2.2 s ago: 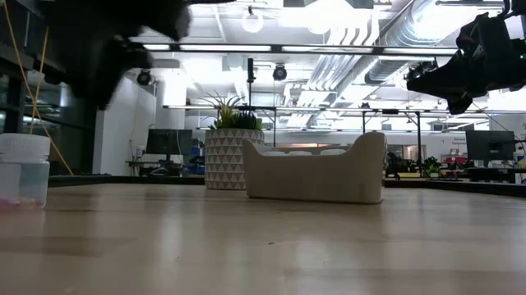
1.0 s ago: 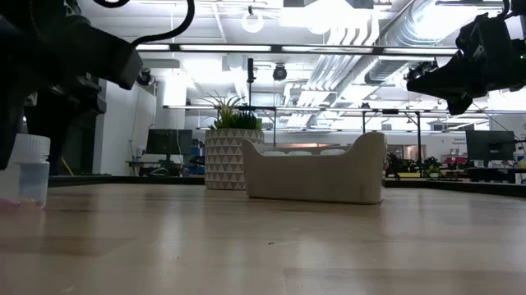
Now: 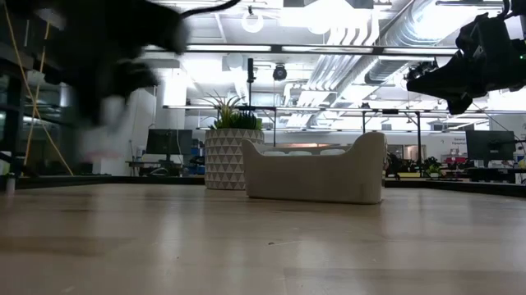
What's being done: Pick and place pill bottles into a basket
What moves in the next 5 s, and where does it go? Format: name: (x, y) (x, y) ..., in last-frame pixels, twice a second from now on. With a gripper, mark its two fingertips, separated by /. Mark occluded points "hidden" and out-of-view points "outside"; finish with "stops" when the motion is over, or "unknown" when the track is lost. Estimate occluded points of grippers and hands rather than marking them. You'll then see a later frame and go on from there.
clear pill bottle with white cap: (102, 129) (278, 44) (305, 95) (313, 126) (316, 143) (316, 145) hidden hidden hidden hidden hidden
robot's left gripper: (120, 137)/(101, 132) (278, 51)/(282, 37) (315, 87)/(320, 81) (313, 134)/(317, 133) (316, 141)/(319, 141) (316, 141)/(319, 140) (315, 158)/(317, 159) (316, 160)/(317, 161) (316, 160)/(317, 162) (324, 137)/(329, 139) (319, 11)/(319, 8)

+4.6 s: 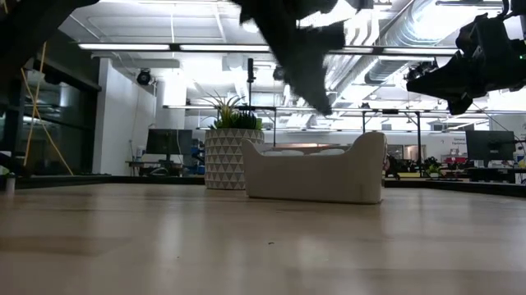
robot's left gripper: (326, 117)/(331, 118) outside (226, 13)/(225, 11) (157, 29)/(156, 27) (131, 41)/(130, 39) (130, 59)/(128, 56) (131, 64)/(127, 58) stops
robot's right gripper: (407, 88)/(407, 88) (408, 85)/(408, 86) (409, 83)/(409, 83) (409, 61)/(409, 61) (412, 56)/(412, 56) (414, 69)/(414, 69) stops

